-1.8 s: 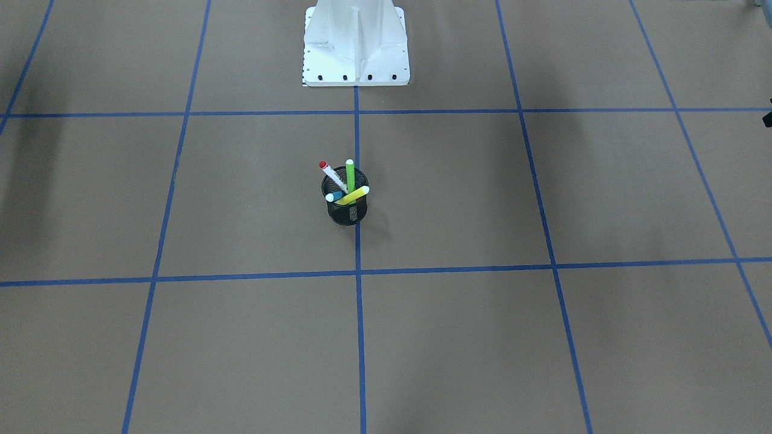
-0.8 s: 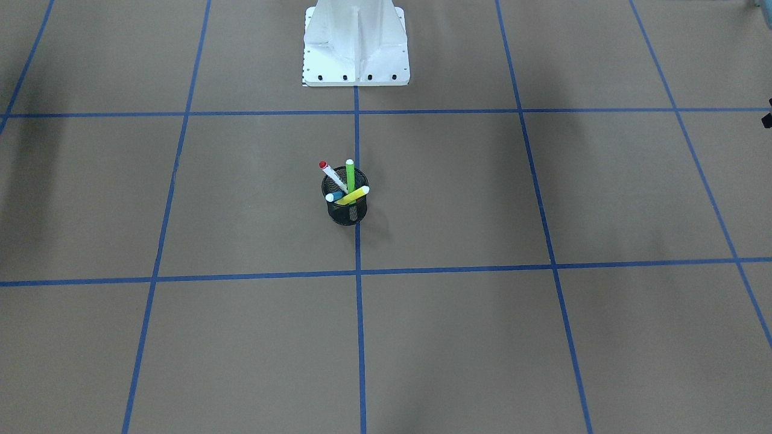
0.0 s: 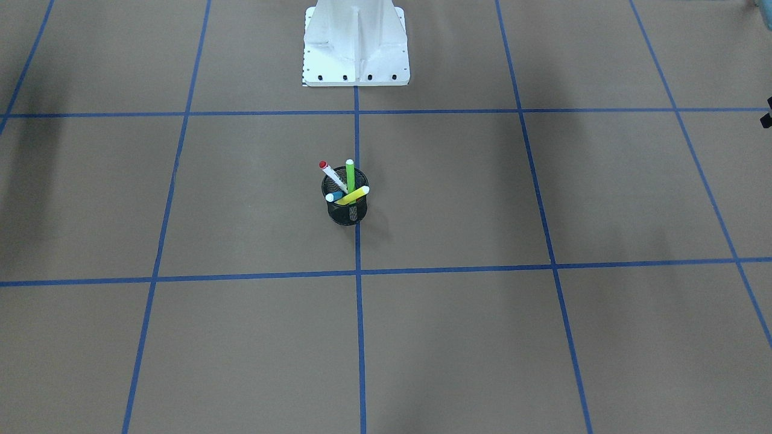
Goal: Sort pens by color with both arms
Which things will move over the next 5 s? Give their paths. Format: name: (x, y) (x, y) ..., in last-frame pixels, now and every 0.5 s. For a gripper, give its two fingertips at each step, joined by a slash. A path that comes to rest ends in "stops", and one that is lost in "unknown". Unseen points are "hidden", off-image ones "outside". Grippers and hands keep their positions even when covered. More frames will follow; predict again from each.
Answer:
robot's right gripper: outside outside outside (49, 186)/(8, 188) (189, 189)/(149, 183) (284, 172)/(244, 164) (314, 166)/(274, 157) (340, 182)/(302, 167) (346, 193)/(309, 176) (346, 204)/(314, 187) (348, 206)/(315, 190)

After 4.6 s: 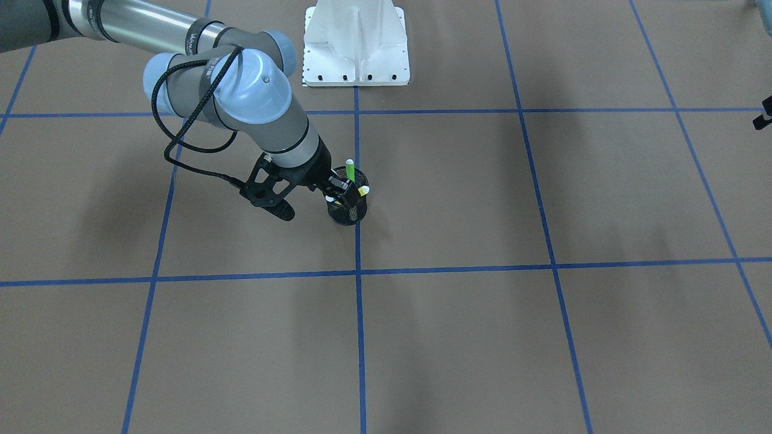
blue pen: (341, 199) (341, 199) (341, 199) (341, 199) (341, 199) (340, 196) (339, 194) (326, 203) (305, 219) (284, 235) (255, 279)
robot's right gripper: (348, 204)/(315, 188) (350, 208)/(317, 191) (352, 212)/(320, 195) (345, 212)/(316, 196) (345, 208)/(318, 193) (343, 205)/(319, 192) (332, 199)/(325, 195) (331, 190)/(323, 186) (312, 189)/(304, 185) (280, 224)/(271, 220) (243, 270)/(233, 269)

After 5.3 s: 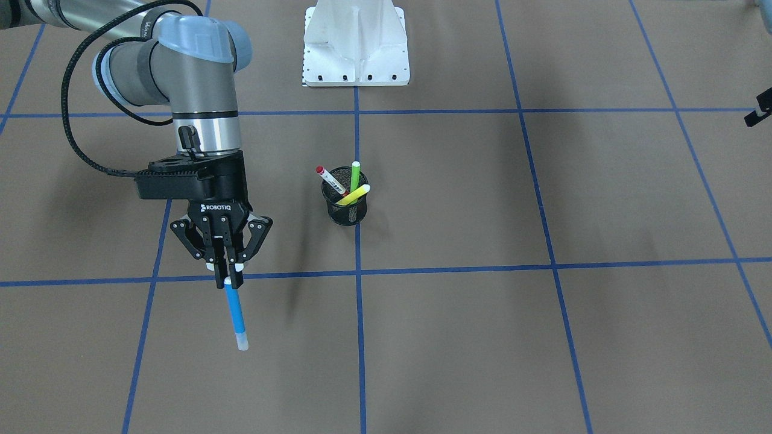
blue pen: (235, 313) (240, 325) (245, 337) (249, 349) (255, 348) (256, 342) (240, 338) (225, 334) (211, 333) stops
robot's left gripper: outside/(749, 123) outside/(749, 123) outside/(749, 122) outside/(748, 121) outside/(748, 121) outside/(748, 120) outside/(748, 120) outside/(745, 123) (709, 150)/(673, 148) (576, 159)/(538, 165) (461, 137)/(417, 151)
robot's right gripper: (236, 287)/(225, 286) (243, 309)/(232, 309) (249, 317)/(238, 317) (254, 326)/(243, 326) (262, 323)/(251, 323) (263, 320)/(253, 320) (266, 316)/(244, 318) (288, 298)/(237, 305) (243, 281)/(192, 287) (170, 253)/(122, 252) (91, 235)/(52, 227)

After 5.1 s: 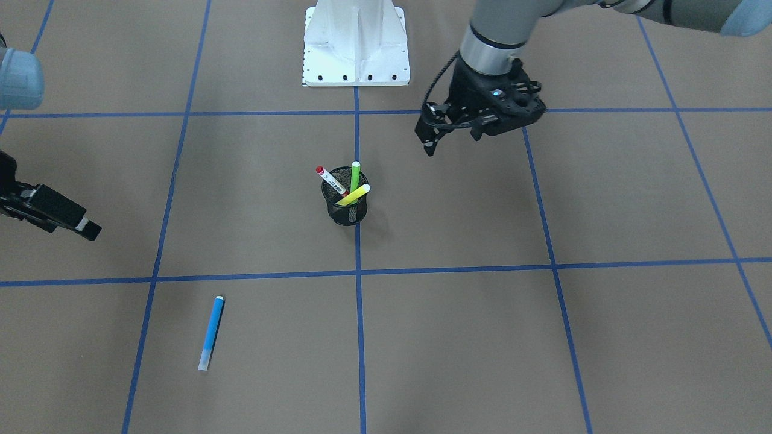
red and white marker: (340, 190) (340, 190) (340, 190) (340, 190) (340, 190) (340, 190) (340, 190) (338, 188) (334, 180) (331, 171) (307, 219)
green pen: (353, 190) (353, 190) (353, 190) (353, 190) (353, 190) (353, 190) (353, 190) (349, 193) (338, 198) stops
robot's left gripper: (435, 135)/(391, 150) (366, 155)/(320, 175) (347, 162)/(308, 187) (343, 159)/(307, 185) (340, 162)/(307, 186) (342, 166)/(313, 187) (337, 168)/(317, 182) (330, 172)/(323, 177) (324, 158)/(317, 162) (327, 127)/(319, 132) (306, 187)/(296, 190)
robot's right gripper: (78, 235)/(41, 227) (60, 229)/(23, 220) (61, 234)/(23, 225) (76, 236)/(36, 228) (79, 236)/(39, 228) (80, 237)/(40, 228) (85, 239)/(45, 230) (86, 240)/(47, 231) (86, 240)/(47, 231) (90, 240)/(50, 231) (96, 242)/(55, 234)

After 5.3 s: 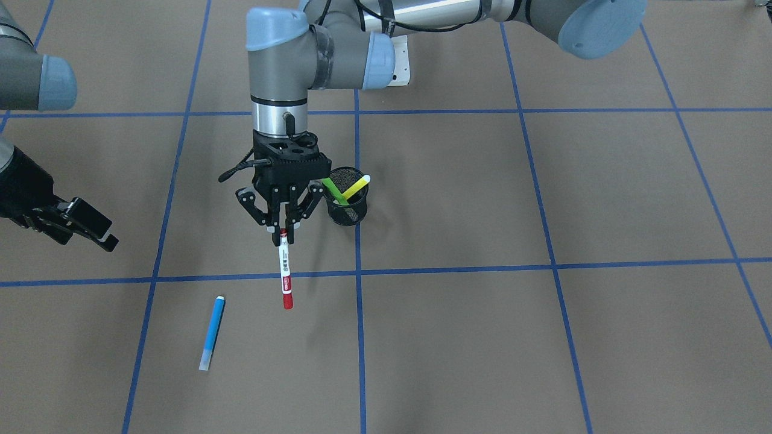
red and white marker: (285, 269) (290, 296) (291, 310) (291, 322) (291, 334) stops
robot's left gripper: (289, 240)/(279, 242) (304, 291)/(294, 292) (299, 303)/(289, 304) (292, 305)/(282, 306) (293, 309)/(284, 310) (299, 311)/(287, 313) (301, 302)/(260, 307) (286, 287)/(230, 290) (380, 249)/(332, 248) (507, 208)/(470, 206) (546, 188)/(512, 188)
robot's right gripper: (112, 246)/(69, 240) (119, 249)/(76, 244) (121, 249)/(77, 244) (119, 250)/(76, 244) (118, 250)/(75, 244) (120, 250)/(77, 244) (121, 250)/(78, 244) (163, 249)/(121, 242) (276, 232)/(236, 222) (343, 188)/(306, 185) (346, 180)/(312, 178)

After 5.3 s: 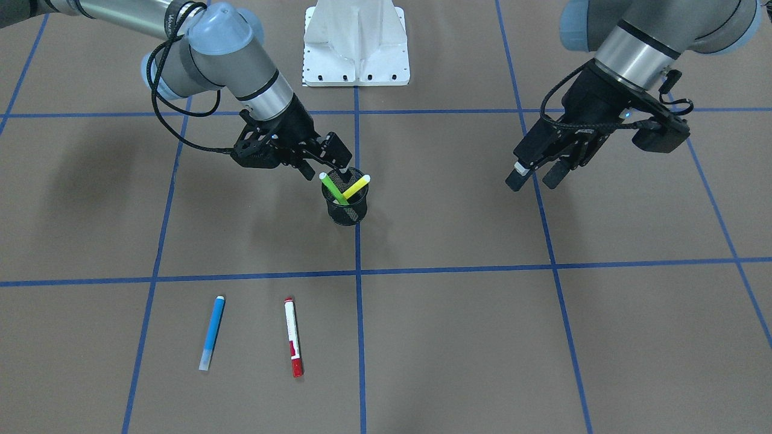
green pen: (339, 197) (339, 197) (339, 197) (342, 197) (347, 197) (347, 200) (335, 208) (323, 215) (330, 247) (343, 286) (355, 325)
robot's left gripper: (547, 186)/(512, 187) (547, 186)/(512, 186) (546, 183)/(512, 183) (547, 182)/(512, 181) (546, 179)/(511, 177) (546, 177)/(512, 175) (546, 178)/(512, 176) (546, 178)/(512, 177) (550, 174)/(516, 173) stops
robot's right gripper: (347, 180)/(313, 178) (349, 180)/(316, 178) (350, 181)/(320, 179) (347, 182)/(325, 181) (344, 183)/(330, 182) (340, 182)/(334, 182) (334, 172)/(327, 172) (318, 179)/(311, 179) (314, 251)/(305, 251) (345, 316)/(335, 316) (362, 313)/(352, 312)

